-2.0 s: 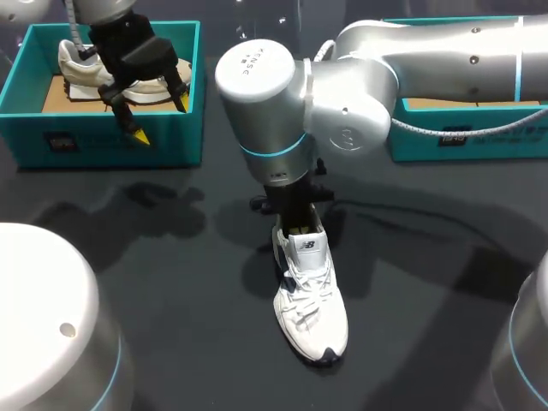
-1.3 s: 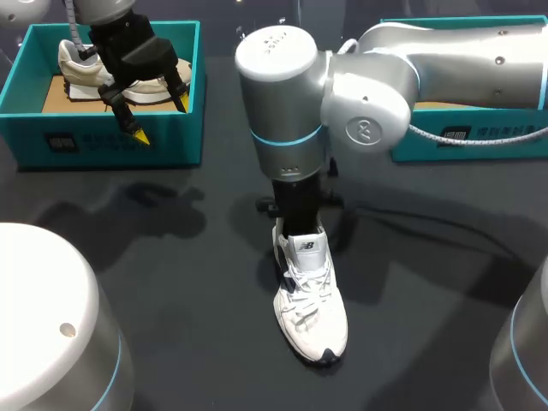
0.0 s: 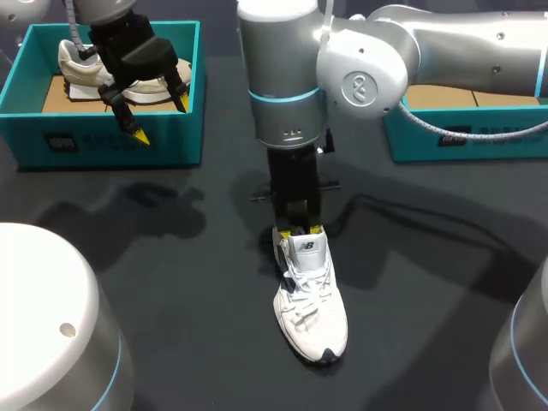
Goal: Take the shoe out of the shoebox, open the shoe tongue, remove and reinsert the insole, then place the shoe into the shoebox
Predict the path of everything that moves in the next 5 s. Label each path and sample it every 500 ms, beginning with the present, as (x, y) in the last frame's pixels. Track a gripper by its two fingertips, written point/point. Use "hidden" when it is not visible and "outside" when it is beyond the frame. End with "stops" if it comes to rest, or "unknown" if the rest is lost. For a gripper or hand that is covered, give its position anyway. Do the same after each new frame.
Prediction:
robot's right gripper: (290, 243)/(307, 241) (294, 244)/(315, 240) (283, 251)/(318, 245) (276, 254)/(323, 246) (277, 258)/(326, 251) (279, 268)/(330, 263) (281, 291)/(333, 284) (298, 300)/(322, 295) (306, 284)/(323, 279) (308, 266)/(321, 262) (309, 258)/(321, 254)

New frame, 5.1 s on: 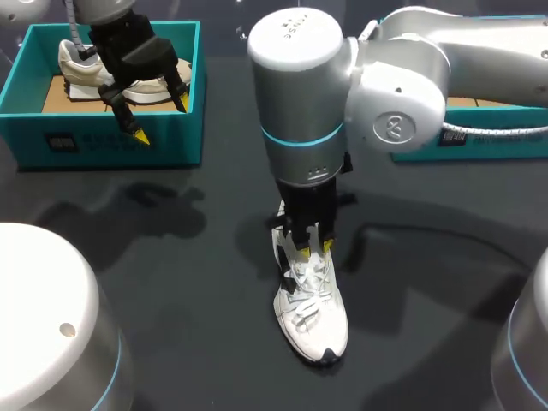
robot's right gripper: (307, 256)/(318, 252) (306, 253)/(318, 249) (306, 239)/(330, 219) (299, 226)/(320, 182) (302, 221)/(309, 173) (293, 207)/(292, 162) (297, 206)/(294, 163) (297, 213)/(294, 171) (296, 221)/(293, 181) (296, 220)/(294, 196) (294, 226)/(292, 203)

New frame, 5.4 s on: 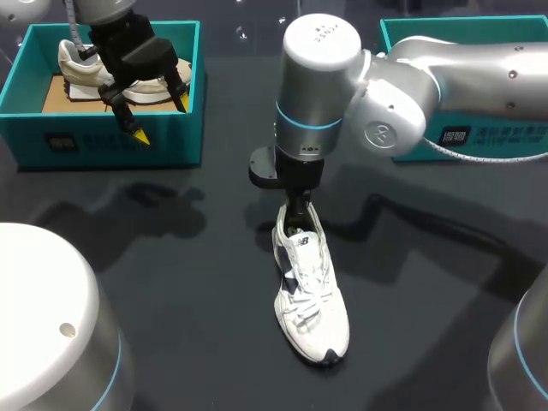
white sneaker: (310, 286) (310, 283) (322, 254) (335, 225) (350, 201) (388, 163) (441, 103) (478, 64) (500, 46) (546, 15) hidden
robot's right gripper: (292, 222)/(291, 210) (294, 217)/(293, 210) (308, 190)/(308, 182) (339, 145)/(339, 136) (338, 131)/(338, 122) (378, 87)/(378, 78) (441, 26)/(440, 18) outside outside outside outside

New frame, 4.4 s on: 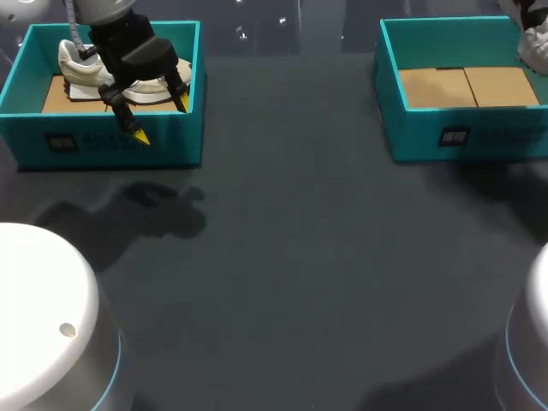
white sneaker: (546, 15) hidden hidden hidden (538, 46) (523, 40) (505, 33) (497, 30) (492, 35) (489, 52) (489, 64)

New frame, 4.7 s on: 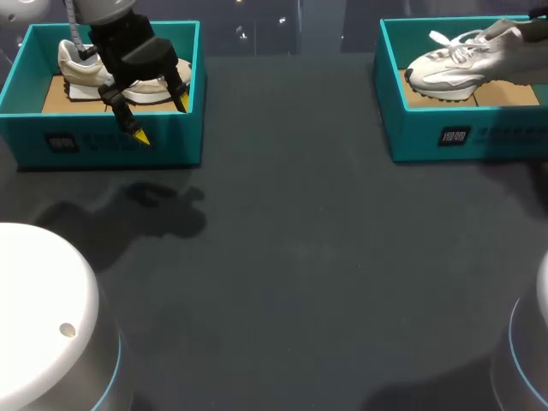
white sneaker: (489, 60) (489, 67) (488, 74) (487, 80) (485, 85) (484, 89) (484, 94) (484, 99) (484, 103) stops
robot's right gripper: outside outside outside outside outside outside outside (546, 97)/outside (540, 108)/outside (541, 114)/outside (537, 116)/(545, 115)

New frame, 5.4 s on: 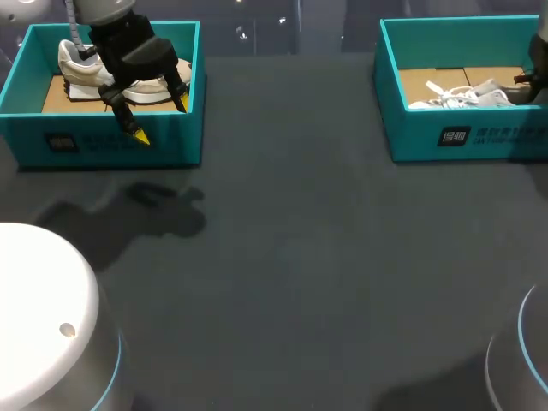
robot's left gripper: (180, 114)/(147, 143) (180, 114)/(147, 143) (180, 114)/(147, 143) (180, 114)/(147, 143) (180, 114)/(147, 143) (180, 114)/(147, 143) (164, 97)/(122, 120) (140, 65)/(95, 80) (98, 36)/(52, 44) (97, 22)/(53, 28) (92, 18)/(49, 20)
robot's right gripper: (535, 117)/(545, 115) (529, 114)/outside (519, 103)/outside (519, 85)/outside (516, 65)/outside (508, 59)/outside stops

